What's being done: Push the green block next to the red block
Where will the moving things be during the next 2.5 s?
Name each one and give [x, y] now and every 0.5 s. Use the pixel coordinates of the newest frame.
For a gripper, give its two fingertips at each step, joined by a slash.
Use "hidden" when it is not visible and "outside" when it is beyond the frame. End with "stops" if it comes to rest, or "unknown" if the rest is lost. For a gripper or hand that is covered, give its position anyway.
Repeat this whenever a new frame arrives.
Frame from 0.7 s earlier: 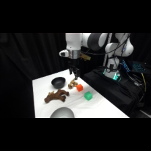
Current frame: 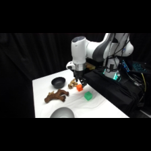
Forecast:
green block: [88, 96] [88, 96] [88, 96] [88, 96] [86, 94] [82, 90]
black robot gripper: [77, 82]/[82, 88] [86, 92]/[94, 99] [94, 101]/[104, 109] [91, 100]/[100, 108] [86, 96]/[93, 103] [79, 88]/[82, 93]

